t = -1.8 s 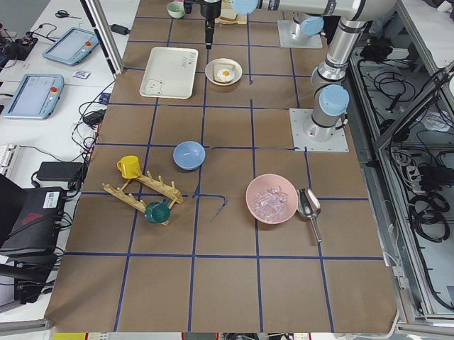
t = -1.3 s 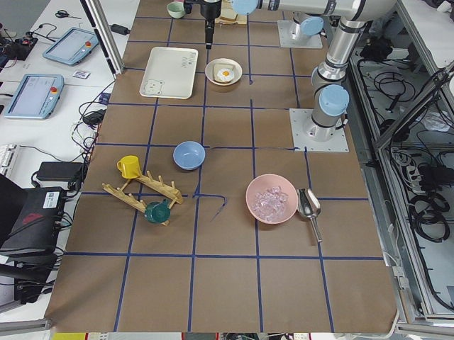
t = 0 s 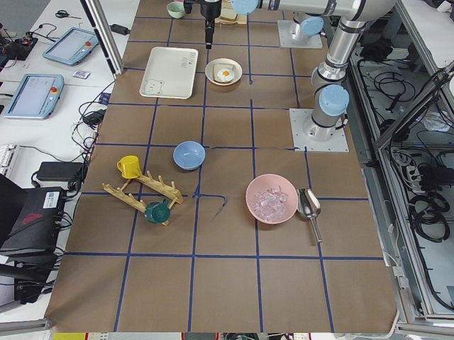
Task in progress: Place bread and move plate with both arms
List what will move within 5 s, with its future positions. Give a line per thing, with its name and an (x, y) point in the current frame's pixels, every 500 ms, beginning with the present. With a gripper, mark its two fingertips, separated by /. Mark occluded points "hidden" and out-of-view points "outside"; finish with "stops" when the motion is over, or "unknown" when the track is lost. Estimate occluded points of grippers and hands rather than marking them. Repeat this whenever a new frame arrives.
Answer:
robot's right gripper: outside outside outside outside outside (222, 4)/outside (230, 16)/(232, 5) (232, 20)/(234, 10) (232, 22)/(233, 12) stops

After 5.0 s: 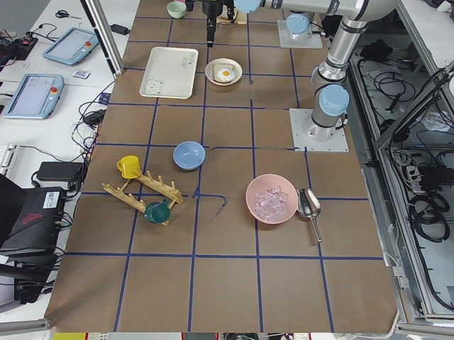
plain bread slice: (227, 14) (227, 14) (227, 14) (227, 13) (226, 11) (222, 10) (221, 21) (219, 36) (221, 48) (224, 58) (224, 59)
robot's right gripper: (232, 22)/(233, 15) (233, 22)/(234, 17) (233, 20)/(234, 18) (232, 18)/(233, 17) (231, 15)/(231, 14) (225, 9)/(225, 8) (219, 14)/(219, 13) (225, 32)/(225, 31) (231, 47)/(231, 46) (232, 56)/(233, 55) (232, 58)/(232, 57)

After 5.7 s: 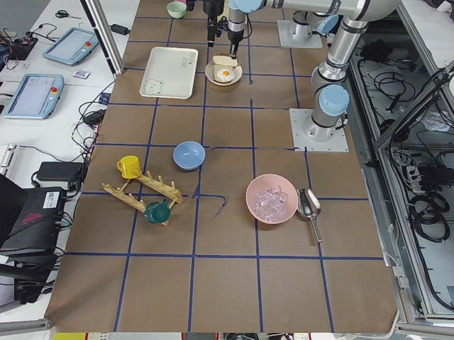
round cream plate: (223, 72) (223, 72) (223, 72) (223, 72) (223, 72) (223, 72) (223, 72) (223, 72) (223, 72) (222, 70) (211, 69)
robot's left gripper: (211, 47)/(212, 32) (211, 47)/(212, 32) (211, 47)/(212, 33) (211, 47)/(212, 33) (211, 53)/(211, 39) (219, 71)/(219, 57) (224, 90)/(223, 75) (227, 92)/(225, 78) (227, 88)/(227, 84) (225, 84)/(225, 83) (212, 77)/(212, 77)
robot's right gripper: (233, 59)/(234, 58) (234, 61)/(234, 60) (232, 63)/(235, 56) (227, 58)/(232, 47) (213, 25)/(214, 14) outside outside outside stops

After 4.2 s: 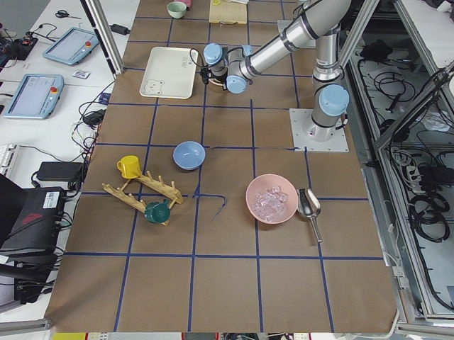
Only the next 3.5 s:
round cream plate: (223, 72) (220, 69) (203, 69) (184, 69) (171, 69) stops
robot's left gripper: (227, 86)/(226, 85) (221, 81)/(221, 80) (202, 76)/(202, 75) (177, 79)/(177, 78) (176, 82)/(176, 81) (176, 83)/(174, 78) (185, 74)/(181, 59) (210, 58)/(207, 43)

